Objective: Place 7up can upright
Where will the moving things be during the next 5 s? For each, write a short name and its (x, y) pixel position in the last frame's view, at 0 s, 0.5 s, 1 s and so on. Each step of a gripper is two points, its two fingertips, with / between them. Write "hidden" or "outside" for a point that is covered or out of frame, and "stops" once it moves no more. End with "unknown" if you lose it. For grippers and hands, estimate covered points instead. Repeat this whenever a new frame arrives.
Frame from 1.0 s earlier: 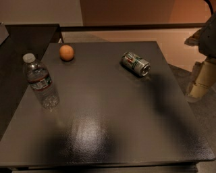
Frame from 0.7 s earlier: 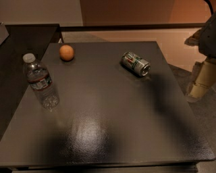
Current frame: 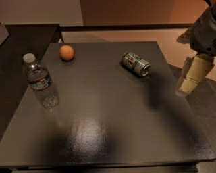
robot gripper: (180, 94)/(178, 40) (163, 86)/(167, 39) (147, 78)/(157, 38) (135, 71)/(152, 38) (126, 67)/(149, 41) (121, 65)/(147, 44) (117, 66)/(146, 48) (117, 69)/(146, 50) (118, 71)/(146, 53) (122, 70)/(143, 55) (127, 69)/(139, 57)

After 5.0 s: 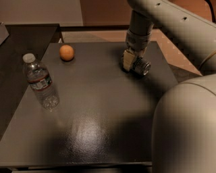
silver and green 7up can: (136, 64) (135, 57) (133, 50) (133, 45) (133, 44) (136, 48) (138, 53) (139, 59) (139, 64) (139, 66) (139, 68)
robot gripper: (127, 69)/(139, 57) (126, 63)/(136, 50) (125, 56)/(133, 43) (125, 51)/(131, 38) (126, 50)/(132, 37) (129, 53)/(135, 40) (132, 59)/(138, 45) (133, 65)/(139, 51) (134, 69)/(140, 56) (134, 71)/(140, 58) (134, 73)/(141, 60)

